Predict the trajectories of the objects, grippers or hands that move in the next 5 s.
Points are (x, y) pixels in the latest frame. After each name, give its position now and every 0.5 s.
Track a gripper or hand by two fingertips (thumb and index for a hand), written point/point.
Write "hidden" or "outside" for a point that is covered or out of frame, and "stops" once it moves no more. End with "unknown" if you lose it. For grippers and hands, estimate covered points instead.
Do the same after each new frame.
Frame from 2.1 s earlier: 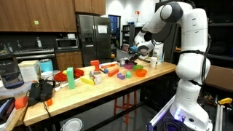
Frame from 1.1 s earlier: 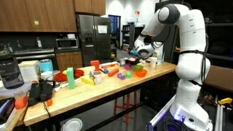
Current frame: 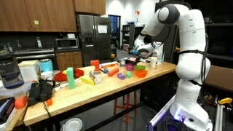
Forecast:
purple bowl: (130, 67) (131, 66) (126, 67) (126, 68) (130, 67) (135, 67) (140, 66) stops
green bowl: (140, 68) (142, 69) (142, 69) (142, 69) (142, 69) (144, 69) (149, 69) stops
hand on the left: outside (59, 49)/(58, 51) (37, 51)/(36, 52) outside outside outside outside outside outside outside outside
hand on the right: outside (70, 65)/(70, 67) (63, 70)/(64, 72) outside outside outside outside outside outside outside outside
gripper: (132, 66)/(132, 66) (135, 64)/(135, 64) (128, 65)/(128, 65) (128, 66)/(128, 66) (132, 65)/(132, 65) (138, 64)/(138, 64) (143, 64)/(143, 64) stops

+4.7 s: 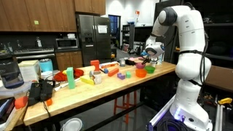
hand on the left: outside outside outside outside outside outside outside outside outside (35, 42)/(36, 43) (60, 41)/(61, 42)
hand on the right: outside outside outside outside outside outside outside outside outside (39, 43)/(41, 44) (63, 42)/(65, 43)
gripper: (142, 64)/(142, 64) (141, 65)/(143, 63) (145, 64)/(149, 60) (151, 58)/(155, 54) (155, 49)/(158, 43) (149, 40)/(150, 33) (146, 42)/(147, 35) (147, 49)/(149, 42) (148, 51)/(150, 45) (142, 57)/(143, 50) (139, 59)/(139, 53)

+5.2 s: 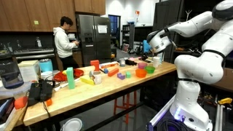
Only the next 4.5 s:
hand on the left: (75, 41)/(76, 42) (95, 40)/(96, 41) outside outside outside outside outside outside outside outside
hand on the right: (78, 41)/(79, 43) (102, 40)/(104, 40) (116, 39)/(118, 40) outside outside outside outside outside outside outside
gripper: (139, 60)/(139, 53) (139, 59)/(139, 52) (133, 45)/(132, 38) (125, 31)/(122, 23) (117, 23)/(113, 15) (113, 27)/(108, 20) (113, 27)/(109, 20) (113, 25)/(109, 18) (113, 21)/(110, 14) (113, 20)/(111, 13)

